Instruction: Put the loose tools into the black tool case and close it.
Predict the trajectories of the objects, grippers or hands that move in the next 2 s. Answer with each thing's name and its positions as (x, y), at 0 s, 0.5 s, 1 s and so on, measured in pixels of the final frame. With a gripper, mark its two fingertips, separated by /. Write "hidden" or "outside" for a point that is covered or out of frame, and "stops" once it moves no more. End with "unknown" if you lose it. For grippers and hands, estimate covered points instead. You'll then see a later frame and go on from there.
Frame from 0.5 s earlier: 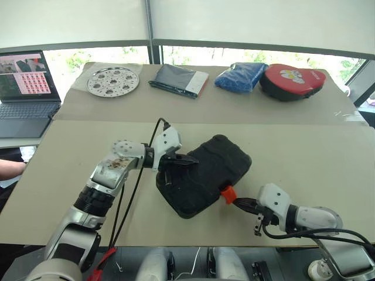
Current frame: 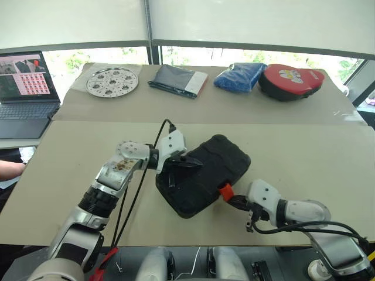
right gripper: (227, 200)/(226, 201) (225, 197)/(224, 199) (230, 198)/(229, 200) (219, 196)/(219, 197) (217, 196)/(216, 197)

